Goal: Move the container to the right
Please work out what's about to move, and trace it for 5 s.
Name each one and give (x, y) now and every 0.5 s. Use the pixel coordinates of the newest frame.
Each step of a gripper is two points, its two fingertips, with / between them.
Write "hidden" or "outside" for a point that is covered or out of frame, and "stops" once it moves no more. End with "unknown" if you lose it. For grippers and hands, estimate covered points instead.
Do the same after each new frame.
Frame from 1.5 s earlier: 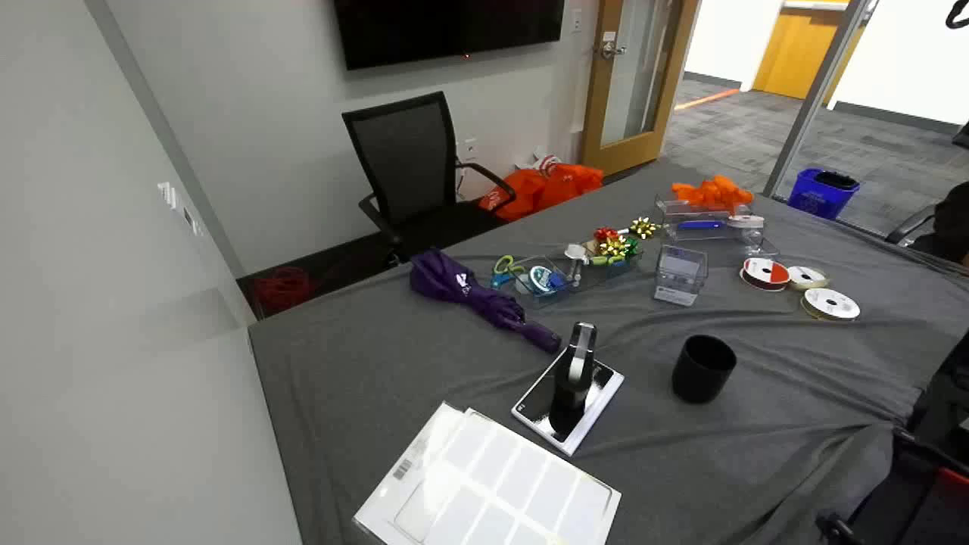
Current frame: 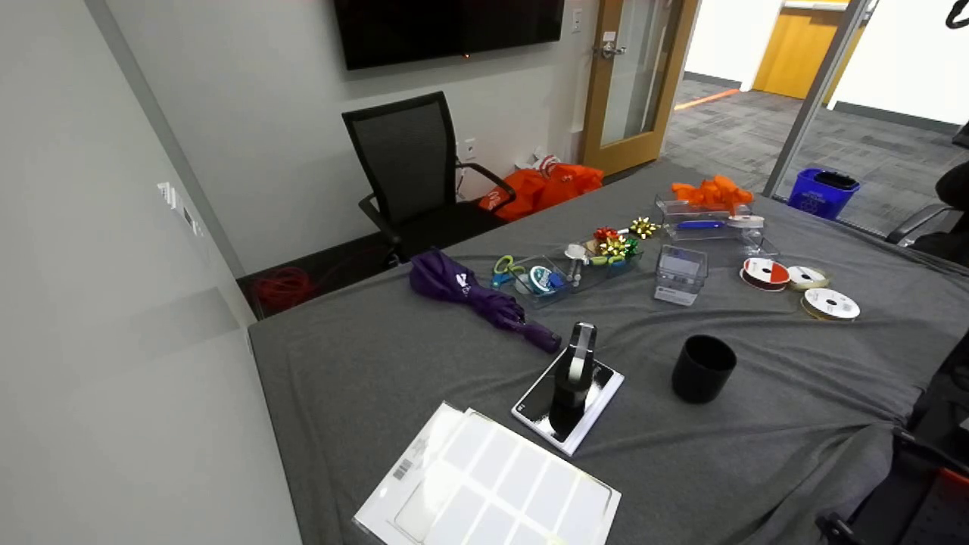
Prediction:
gripper: outside/(963, 142) (922, 151)/(891, 152) (831, 186)/(785, 176) (761, 218)/(715, 207) (742, 228)/(698, 217) (742, 231)/(699, 221) (736, 256)/(694, 246) (730, 271)/(689, 263) (719, 273)/(694, 268) (706, 271)/(702, 270) (709, 270)/(706, 270)

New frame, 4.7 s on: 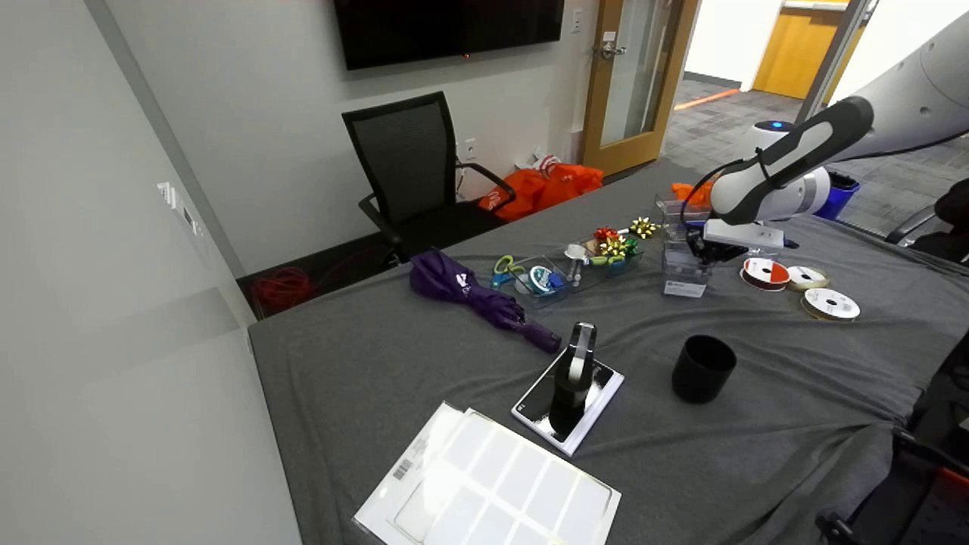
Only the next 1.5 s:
clear plastic container: (687, 269) (709, 281) (754, 298) (802, 316)
gripper: (704, 269)/(702, 268) (724, 277)/(721, 277) (775, 293)/(772, 294) (801, 298)/(800, 299)

